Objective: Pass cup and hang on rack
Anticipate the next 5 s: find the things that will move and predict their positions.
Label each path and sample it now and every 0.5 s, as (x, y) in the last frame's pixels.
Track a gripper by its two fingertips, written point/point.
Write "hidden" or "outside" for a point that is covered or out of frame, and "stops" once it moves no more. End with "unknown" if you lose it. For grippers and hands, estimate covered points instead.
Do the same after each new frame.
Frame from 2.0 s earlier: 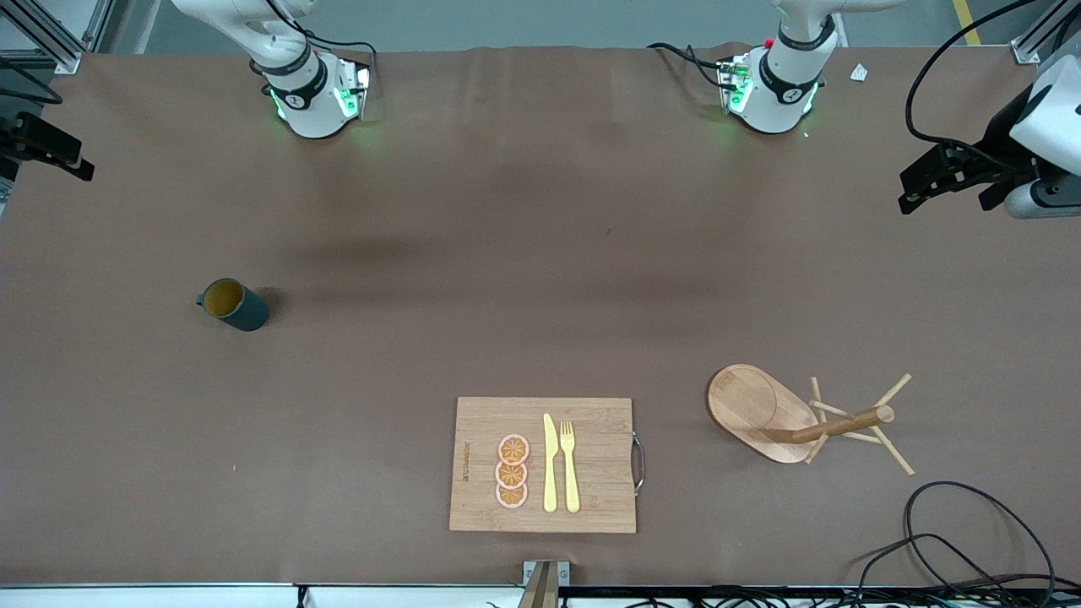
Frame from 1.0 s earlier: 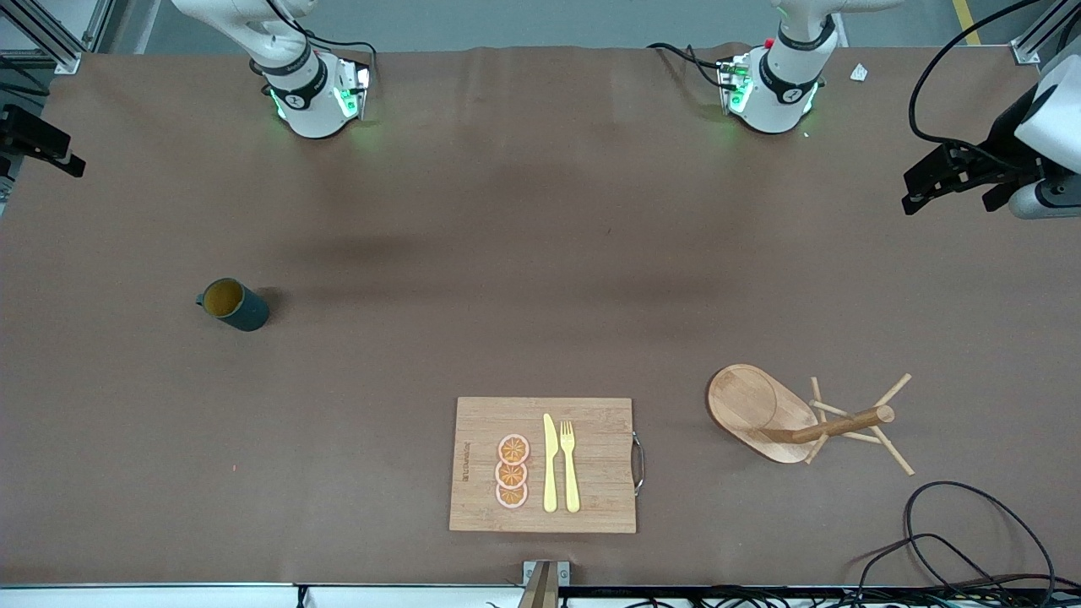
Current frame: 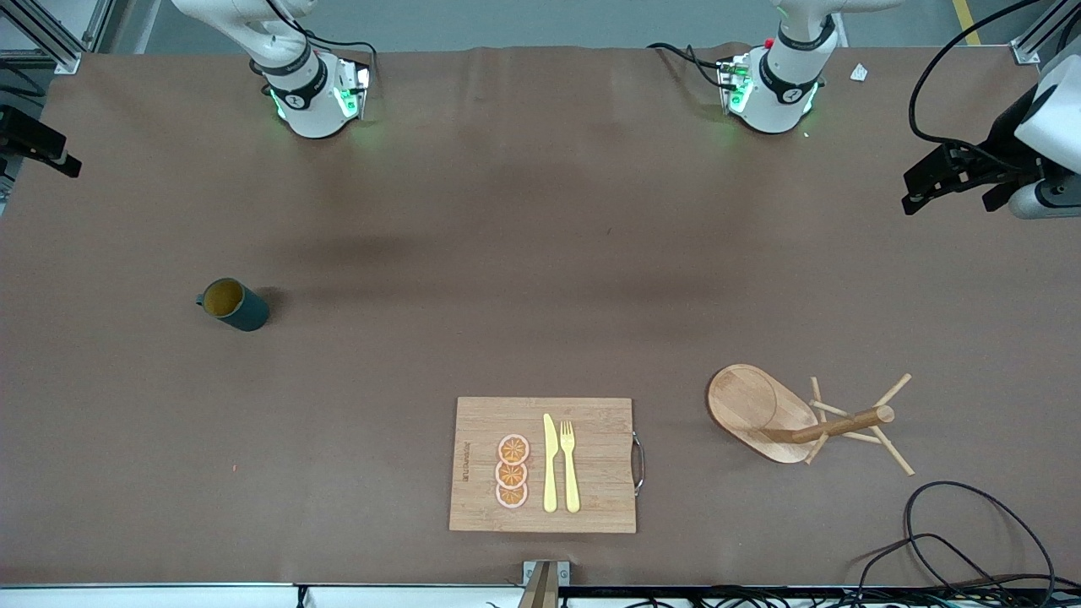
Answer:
dark teal mug with yellow inside: (235, 304) (235, 304) (235, 304) (235, 304) (242, 306) (251, 306) (329, 291) (423, 278) (496, 280) (529, 281) (536, 281)
robot's left gripper: (908, 209)/(982, 206) (908, 209)/(982, 206) (908, 209)/(982, 206) (908, 209)/(982, 206) (911, 210)/(985, 206) (911, 210)/(985, 206) (911, 210)/(985, 206) (919, 211)/(992, 206) (918, 214)/(991, 209) (867, 223)/(934, 220) (785, 217)/(849, 202)
robot's right gripper: (7, 170)/(77, 171) (70, 248)/(131, 250) (124, 300)/(176, 286) (185, 317)/(228, 297) (200, 316)/(225, 303) (222, 313)/(224, 312) (300, 300)/(302, 299) (412, 274)/(414, 274) (489, 278)/(491, 278) (522, 282)/(524, 282) (526, 280)/(528, 280)

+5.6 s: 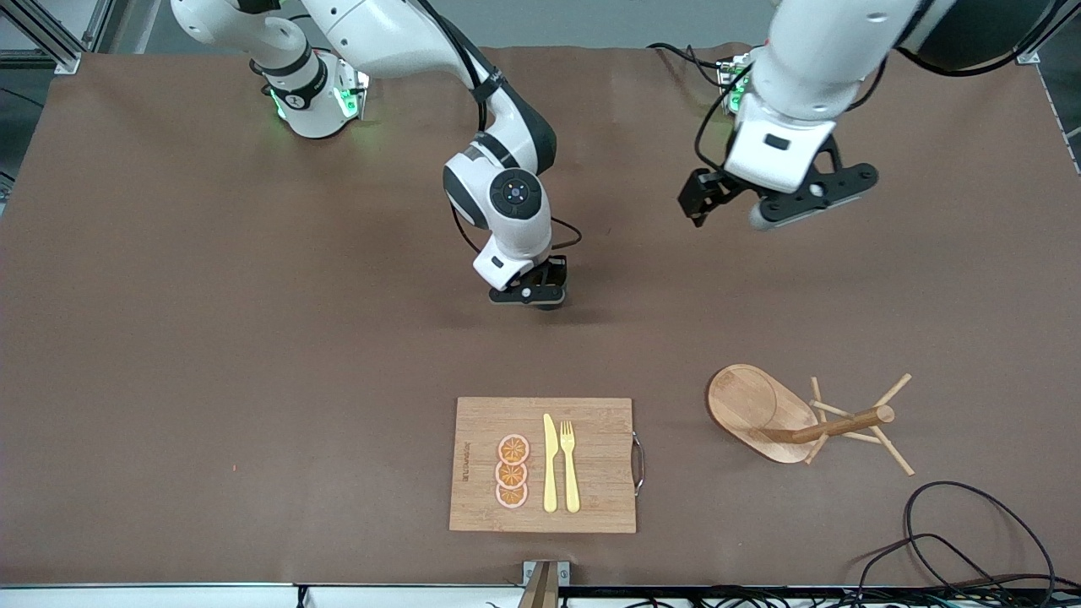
robot's left gripper: (697, 220)/(758, 199) (631, 209)/(691, 186) (597, 219)/(653, 194) (556, 222)/(608, 196) (517, 225)/(558, 194) (509, 254)/(544, 224) (513, 287)/(546, 259) (506, 291)/(537, 266) (508, 291)/(530, 273) (515, 288)/(522, 283) (505, 302)/(511, 296)
robot's right gripper: (523, 282)/(539, 281) (487, 288)/(534, 283) (337, 311)/(392, 308) (194, 305)/(251, 306) (126, 281)/(183, 283) (103, 272)/(161, 274) (71, 262)/(133, 264) (73, 263)/(135, 265) (61, 262)/(126, 264) (58, 255)/(124, 255) (41, 225)/(110, 225)

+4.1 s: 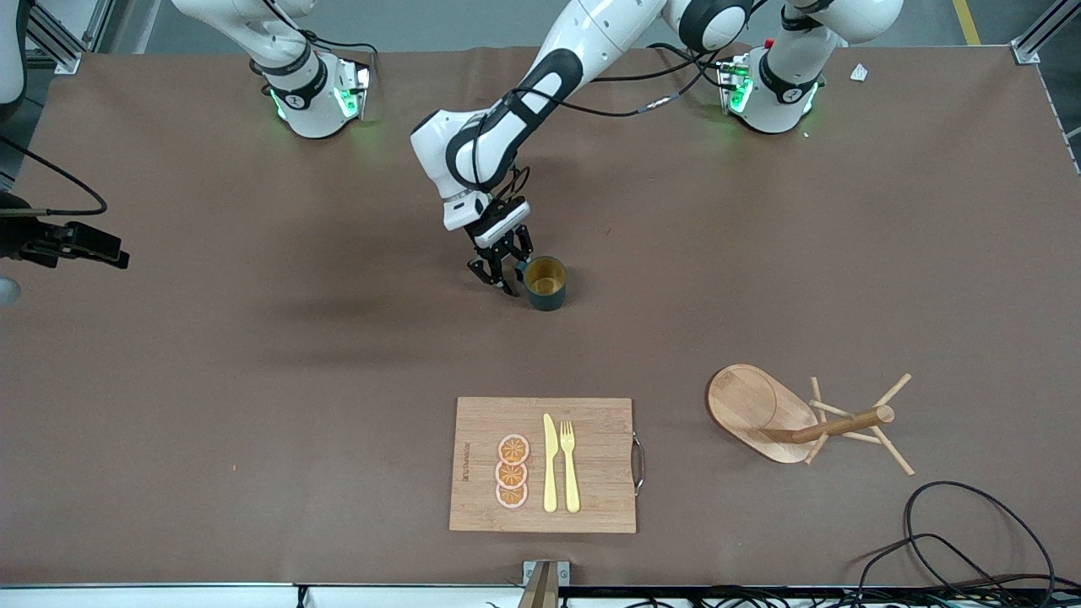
dark teal mug with yellow inside: (544, 282) (539, 283) (540, 291) (548, 304) (579, 323) (649, 340) (722, 353) (762, 367) (776, 371) (785, 375) (794, 378)
robot's left gripper: (509, 291)/(529, 274) (515, 289)/(521, 283) (502, 306)/(508, 300) (495, 312)/(500, 304) (526, 324)/(530, 314) (616, 344)/(620, 333) (711, 347)/(714, 336) (751, 361)/(752, 352) (772, 363)/(772, 354) (777, 366)/(777, 357) (784, 367)/(784, 359)
robot's right gripper: (57, 260)/(123, 262) (58, 253)/(126, 252) (34, 217)/(104, 217) (26, 198)/(96, 198) (13, 177)/(84, 178) (18, 173)/(89, 174) (16, 171)/(88, 172) stops

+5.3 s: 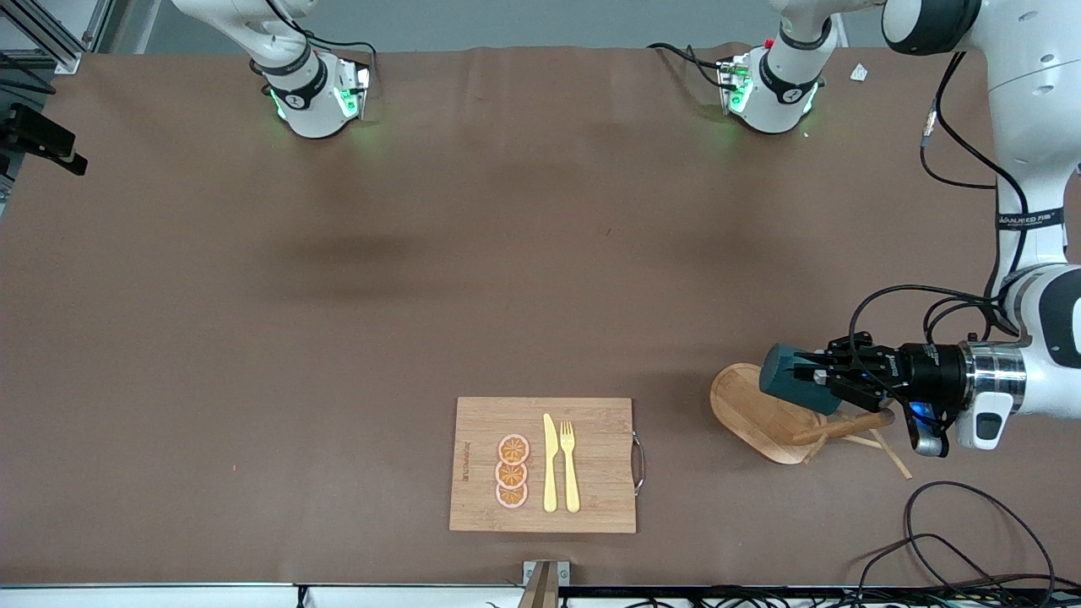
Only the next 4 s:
dark teal mug with yellow inside: (801, 380) (812, 383) (816, 389) (806, 412) stops
robot's left gripper: (794, 370)/(794, 361) (807, 370)/(806, 362) (815, 375)/(813, 368) (819, 384)/(815, 364) (840, 393)/(829, 358) (878, 371)/(866, 337) (891, 311)/(914, 288) (876, 257)/(938, 249) (877, 240)/(943, 238)

